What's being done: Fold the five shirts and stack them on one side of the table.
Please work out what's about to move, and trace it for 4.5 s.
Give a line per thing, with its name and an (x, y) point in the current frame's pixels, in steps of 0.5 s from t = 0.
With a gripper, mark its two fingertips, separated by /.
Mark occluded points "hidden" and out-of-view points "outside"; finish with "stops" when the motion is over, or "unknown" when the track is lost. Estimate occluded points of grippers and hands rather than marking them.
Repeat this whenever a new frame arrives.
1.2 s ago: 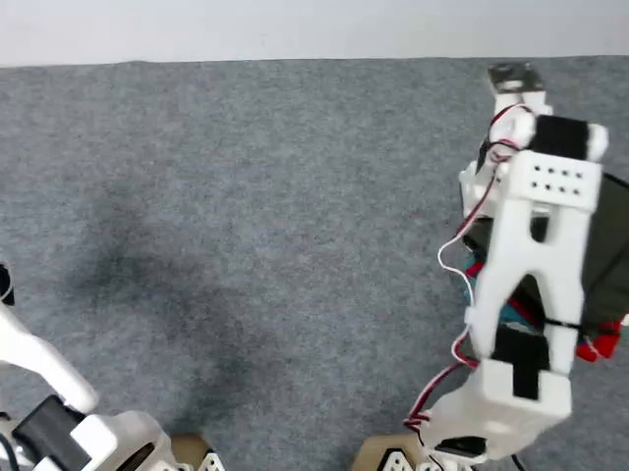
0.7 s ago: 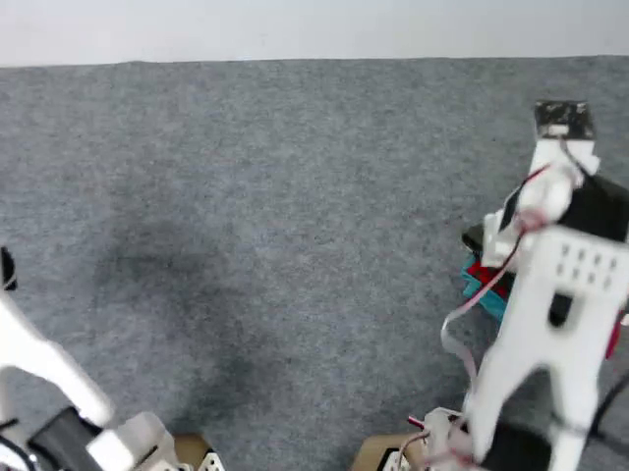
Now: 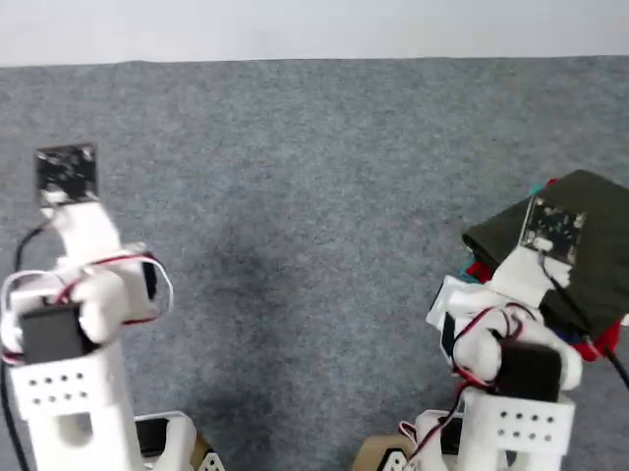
left gripper: (138, 273)/(122, 277) (171, 302)/(158, 306) (180, 325)/(167, 327) (182, 337)/(169, 338) (183, 343)/(170, 344) stops
right gripper: (461, 303)/(452, 311) (445, 320)/(437, 328) (434, 331)/(427, 338) (429, 338)/(422, 344) (434, 340)/(426, 347) stops

